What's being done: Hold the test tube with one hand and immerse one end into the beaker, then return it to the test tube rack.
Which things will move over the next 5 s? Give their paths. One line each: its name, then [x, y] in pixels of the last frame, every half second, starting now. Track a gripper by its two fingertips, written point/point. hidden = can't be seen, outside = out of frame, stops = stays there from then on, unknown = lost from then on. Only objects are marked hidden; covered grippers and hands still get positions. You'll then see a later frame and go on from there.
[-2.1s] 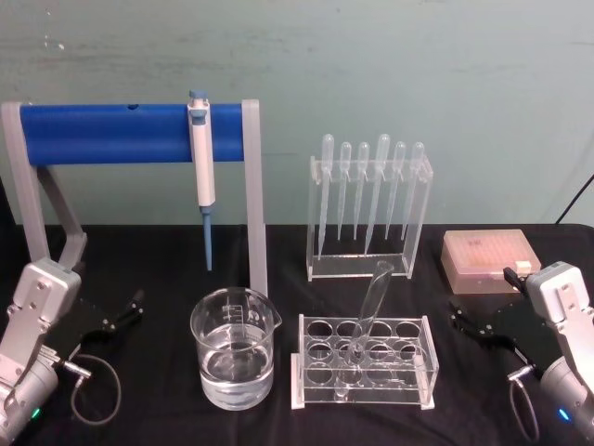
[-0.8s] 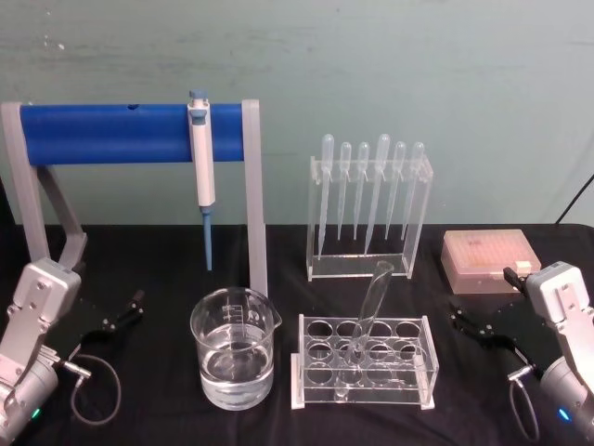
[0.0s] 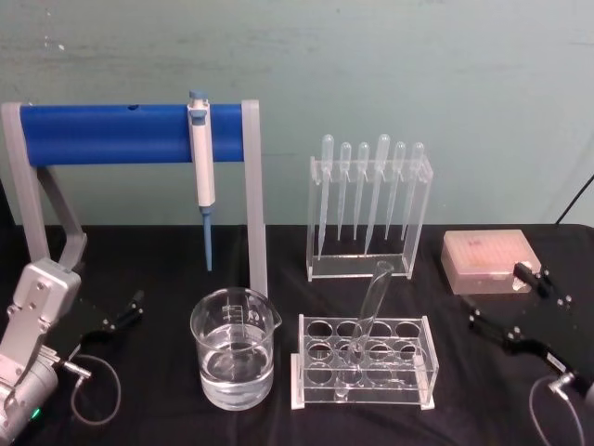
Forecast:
glass test tube: [363, 332] [363, 332] [363, 332] [363, 332] [363, 332] [363, 332] [361, 325] [358, 317] [363, 294] [353, 266] [323, 240]
robot's right gripper: [465, 303]/[516, 271] [422, 340]/[460, 300] [376, 329]/[408, 290] [358, 313]/[389, 278] [350, 311]/[381, 276] [353, 306]/[377, 279] [363, 297]/[370, 289] [354, 288]/[361, 278] [356, 265]/[364, 255] [348, 238]/[357, 227] [315, 207]/[324, 196]

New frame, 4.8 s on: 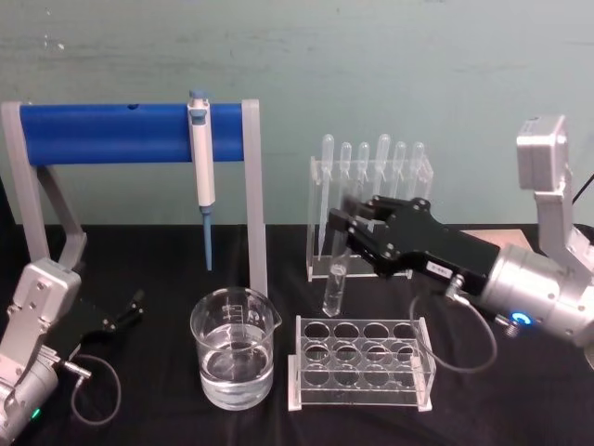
glass test tube: [343, 247] [294, 230] [261, 247] [241, 268] [242, 293] [243, 309] [244, 316] stops
robot's right gripper: [334, 218]/[343, 207] [284, 198]/[293, 188] [241, 206]/[250, 195] [223, 241]/[231, 230] [229, 266]/[237, 255] [231, 285]/[239, 274] stops

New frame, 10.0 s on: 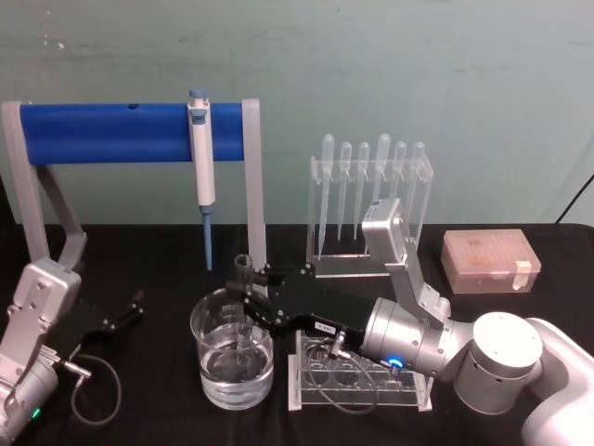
glass test tube: [244, 316] [244, 316] [244, 316] [244, 316] [236, 309] [232, 291] [243, 263] [281, 251] [328, 258] [362, 281] [370, 293]
robot's right gripper: [232, 288]/[239, 277] [232, 288]/[239, 277] [232, 288]/[239, 277] [232, 288]/[239, 277] [226, 285]/[233, 273] [208, 260]/[215, 247] [230, 233]/[238, 220] [259, 212]/[267, 199] [322, 234]/[330, 220] [356, 259]/[364, 245] [363, 269]/[372, 257]

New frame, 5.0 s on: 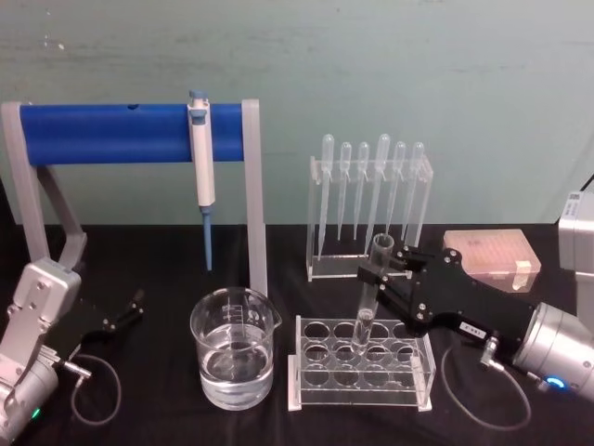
glass test tube: [370, 294] [360, 302] [359, 307] [359, 314] [358, 323] [356, 330] [355, 334] [355, 337] [350, 338] [344, 338] [337, 338]
robot's right gripper: [363, 269]/[371, 257] [353, 277]/[361, 265] [352, 283]/[360, 270] [352, 291]/[360, 279] [351, 301]/[358, 289] [348, 309]/[356, 297] [348, 310]/[356, 298] [345, 313]/[357, 293] [337, 324]/[364, 282] [336, 314]/[371, 263] [410, 265]/[459, 238]

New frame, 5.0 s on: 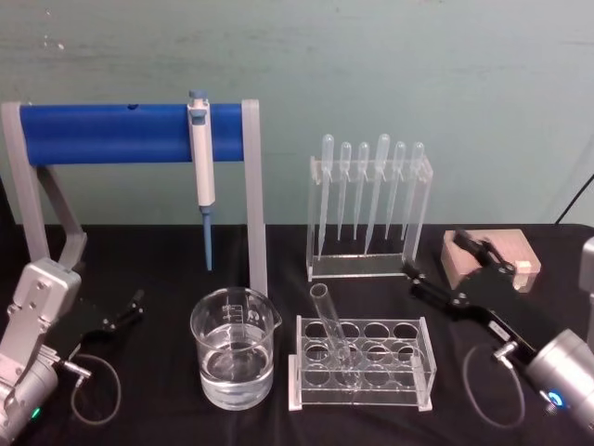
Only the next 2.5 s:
robot's right gripper: [410, 265]/[459, 238] [463, 282]/[522, 268] [456, 285]/[513, 271] stops

